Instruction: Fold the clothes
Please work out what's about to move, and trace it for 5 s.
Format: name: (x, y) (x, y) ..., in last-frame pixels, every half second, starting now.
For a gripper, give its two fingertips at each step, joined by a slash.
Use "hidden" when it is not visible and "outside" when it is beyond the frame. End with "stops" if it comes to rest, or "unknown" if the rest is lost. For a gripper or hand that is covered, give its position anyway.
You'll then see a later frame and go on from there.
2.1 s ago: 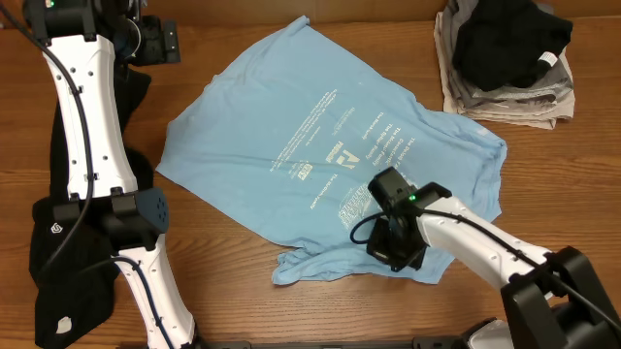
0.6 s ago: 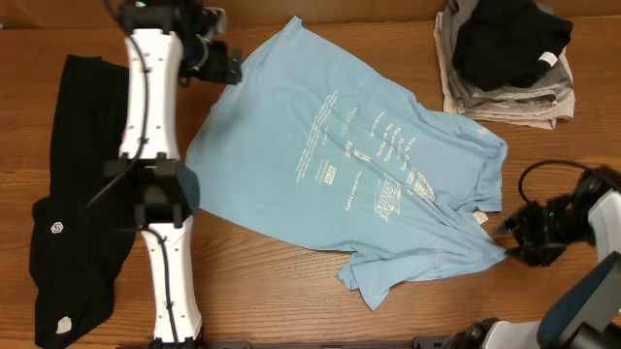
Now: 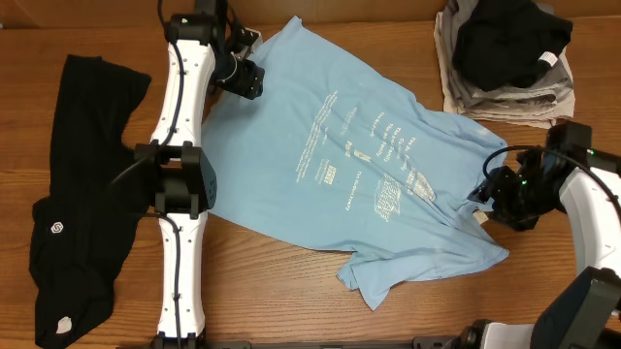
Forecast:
light blue t-shirt: (342, 163) (342, 163) (342, 163) (311, 167) (301, 164) (290, 162) stops
robot's left gripper: (235, 82)/(261, 91) (262, 99)/(271, 103) (250, 103)/(262, 107) (184, 123)/(214, 122) (155, 131)/(195, 122) (87, 46)/(151, 39) (120, 98)/(187, 94) (125, 183)/(180, 169) (131, 210)/(181, 192) (133, 212)/(183, 194) (139, 218)/(184, 202)
robot's right gripper: (469, 197)/(489, 214) (469, 194)/(489, 210) (468, 192)/(487, 209) (468, 190)/(488, 207) (454, 184)/(474, 200) (469, 194)/(493, 211) (431, 231)/(462, 246) (360, 260)/(394, 269) (337, 284)/(368, 287) (339, 293)/(371, 296) (361, 304)/(361, 304)

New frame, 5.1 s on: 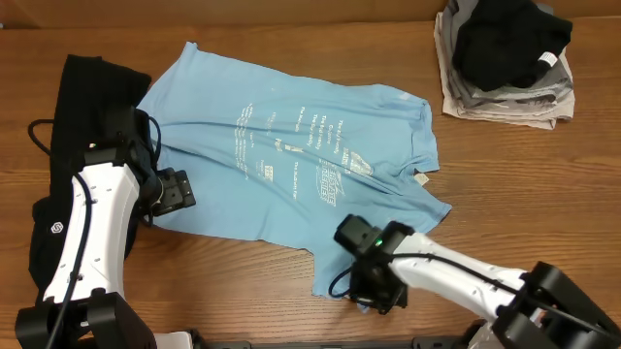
light blue t-shirt: (286, 161) (287, 162) (285, 158) (286, 152) (287, 147) (289, 142) stops
robot's left gripper: (140, 219)/(184, 203) (154, 227)/(195, 211) (150, 230)/(189, 212) (153, 234)/(185, 217) (165, 236)/(166, 235) (121, 174)/(122, 174) (127, 155)/(127, 155) (138, 151)/(138, 150) (147, 148)/(147, 148) (142, 129)/(155, 124) (123, 148)/(170, 132)
robot's right gripper: (372, 304)/(372, 304) (416, 278)/(416, 278) (441, 257)/(441, 257) (458, 244)/(458, 244) (463, 241)/(464, 241) (471, 238)/(471, 238) (447, 186)/(447, 186) (428, 166)/(428, 166) (439, 165)/(439, 165) (437, 164)/(437, 164) (418, 182)/(451, 196)

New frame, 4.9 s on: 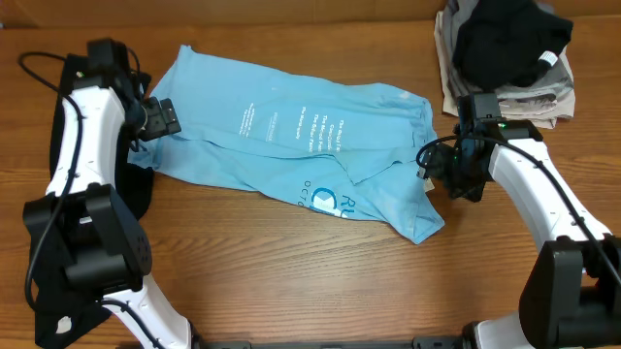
light blue t-shirt: (294, 142) (294, 142) (294, 142) (327, 156) stops
robot's left gripper: (127, 146)/(172, 130) (122, 148)/(169, 132) (121, 146)/(169, 130) (122, 153)/(170, 137) (146, 122)/(193, 112) (174, 41)/(220, 42) (187, 51)/(222, 54) (197, 71)/(221, 73) (208, 77)/(208, 77) (208, 83)/(208, 83) (205, 83)/(205, 83)
robot's right gripper: (421, 174)/(453, 189) (392, 208)/(415, 216) (411, 225)/(411, 225) (460, 241)/(460, 241) (473, 190)/(492, 203) (465, 129)/(493, 139) (458, 132)/(479, 139) (455, 126)/(470, 131) (438, 103)/(448, 106) (415, 103)/(427, 107) (421, 84)/(439, 89)

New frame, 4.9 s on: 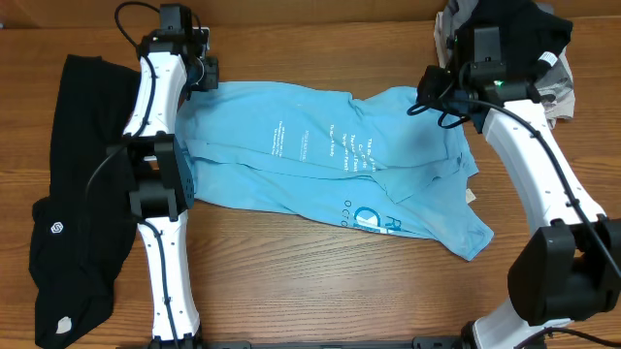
light blue t-shirt: (327, 158) (330, 161) (330, 162) (329, 161) (325, 162) (329, 171) (332, 180) stops
robot's left gripper: (206, 81)/(206, 81) (197, 95)/(197, 95) (190, 97)/(190, 97) (189, 97)/(189, 97) (177, 69)/(177, 69) (178, 111)/(179, 111) (185, 122)/(185, 122) (182, 155)/(188, 155) (140, 136)/(188, 134) (106, 45)/(168, 40) (114, 88)/(175, 82)
robot's right gripper: (420, 87)/(437, 92) (419, 95)/(437, 99) (417, 87)/(436, 90) (426, 93)/(427, 93) (432, 88)/(432, 88) (438, 126)/(438, 126) (438, 161)/(439, 161) (434, 177)/(435, 177) (421, 160)/(457, 170) (435, 130)/(481, 145) (420, 162)/(469, 176)

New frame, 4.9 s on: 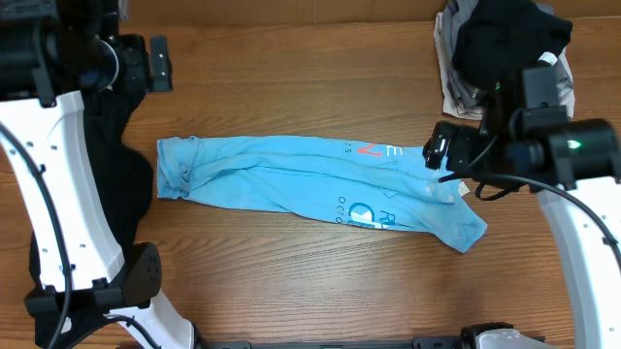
light blue t-shirt: (329, 183) (329, 183) (329, 183) (329, 183) (329, 183) (328, 184) (321, 185) (324, 183) (345, 184) (350, 185) (350, 185)
robot's left gripper: (109, 78)/(171, 72) (138, 109)/(190, 104) (149, 130)/(197, 125) (154, 149)/(198, 148) (152, 166)/(191, 162) (172, 172)/(177, 171) (156, 161)/(157, 161) (238, 144)/(238, 144) (307, 145)/(312, 147) (306, 140)/(338, 154) (272, 83)/(318, 99)
robot's right gripper: (425, 155)/(475, 169) (410, 166)/(456, 179) (409, 166)/(455, 179) (409, 166)/(454, 179) (409, 167)/(455, 180) (409, 164)/(455, 177) (410, 162)/(450, 174) (410, 162)/(450, 173) (409, 162)/(450, 173) (415, 161)/(455, 174) (428, 190)/(471, 210)

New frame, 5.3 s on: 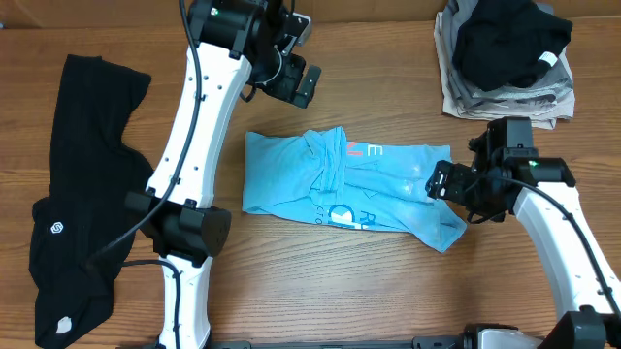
light blue t-shirt: (350, 184) (350, 184) (350, 184) (350, 184) (364, 188) (384, 190) (372, 184) (356, 182) (339, 181) (333, 180) (331, 180)
robot's left gripper: (264, 80)/(310, 96) (258, 79)/(305, 94) (258, 79)/(305, 94) (257, 79)/(304, 94) (255, 78)/(302, 94) (224, 73)/(273, 85) (189, 64)/(239, 70) (176, 67)/(225, 71) (179, 70)/(227, 74) (178, 67)/(226, 71) (168, 65)/(217, 67)
robot's right gripper: (428, 187)/(470, 202) (417, 190)/(457, 202) (413, 194)/(452, 207) (417, 191)/(446, 201) (427, 201)/(428, 201) (478, 198)/(479, 198) (374, 146)/(375, 146) (288, 186)/(323, 180) (319, 165)/(349, 164) (322, 190)/(322, 190) (263, 228)/(288, 218)

